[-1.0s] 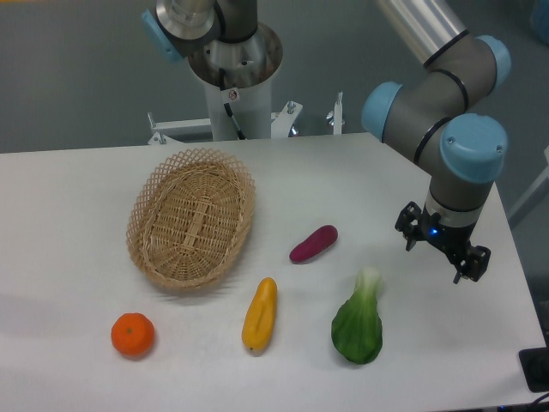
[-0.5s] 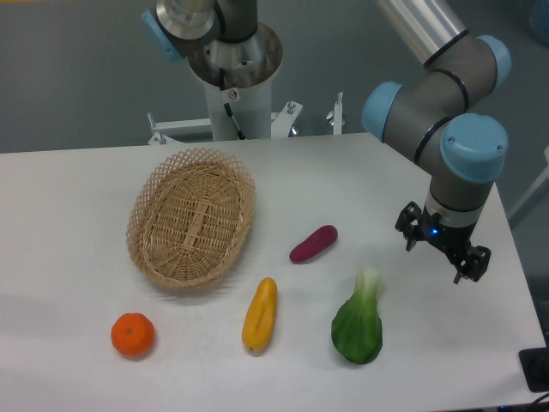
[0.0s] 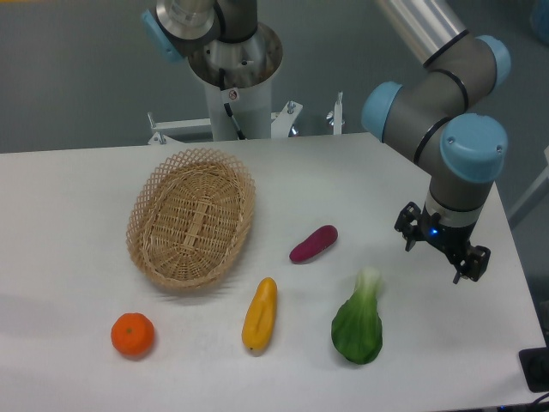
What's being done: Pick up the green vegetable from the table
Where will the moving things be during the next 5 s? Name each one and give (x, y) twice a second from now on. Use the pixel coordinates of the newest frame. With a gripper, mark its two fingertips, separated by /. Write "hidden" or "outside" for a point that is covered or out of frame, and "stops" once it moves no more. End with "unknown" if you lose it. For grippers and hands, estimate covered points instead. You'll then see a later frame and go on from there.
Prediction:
green bok choy: (359, 320) (359, 320) (359, 320) (359, 320) (359, 320) (359, 320) (356, 320) (350, 320) (351, 322) (366, 315) (397, 311)
gripper: (454, 278)/(411, 249) (449, 277)/(404, 250) (398, 290)/(354, 264) (388, 297)/(347, 271) (392, 307)/(351, 282) (390, 305)/(350, 282) (363, 298)/(357, 295) (364, 295)/(363, 295) (361, 298)/(360, 297) (373, 287)/(371, 287) (409, 285)/(406, 284)

